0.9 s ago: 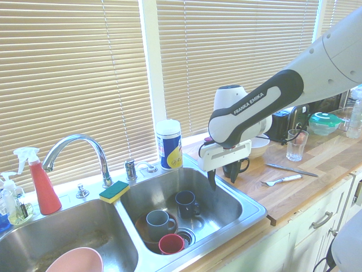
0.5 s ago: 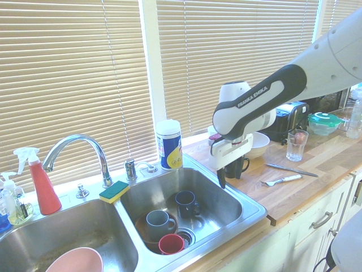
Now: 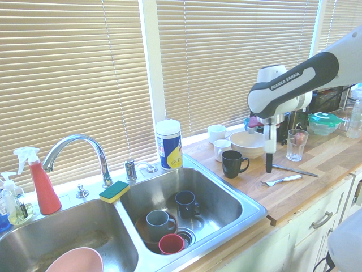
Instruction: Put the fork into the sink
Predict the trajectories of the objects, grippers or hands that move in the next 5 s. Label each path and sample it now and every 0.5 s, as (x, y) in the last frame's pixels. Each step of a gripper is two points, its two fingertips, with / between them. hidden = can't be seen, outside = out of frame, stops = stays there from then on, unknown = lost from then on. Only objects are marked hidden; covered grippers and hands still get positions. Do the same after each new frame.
silver fork: (282, 180) (282, 180) (282, 180) (282, 180) (282, 180) (281, 180) (274, 168) (253, 155) (221, 175) (188, 194) (178, 207)
white robot gripper with black fingers: (269, 172)/(270, 163) (280, 178)/(273, 166) (287, 180)/(280, 168) (290, 183)/(283, 171) (290, 182)/(287, 176) (290, 182)/(288, 179) (282, 172)/(283, 168) (260, 160)/(262, 156) (224, 178)/(226, 175) (188, 196)/(191, 194) (177, 210)/(180, 208)

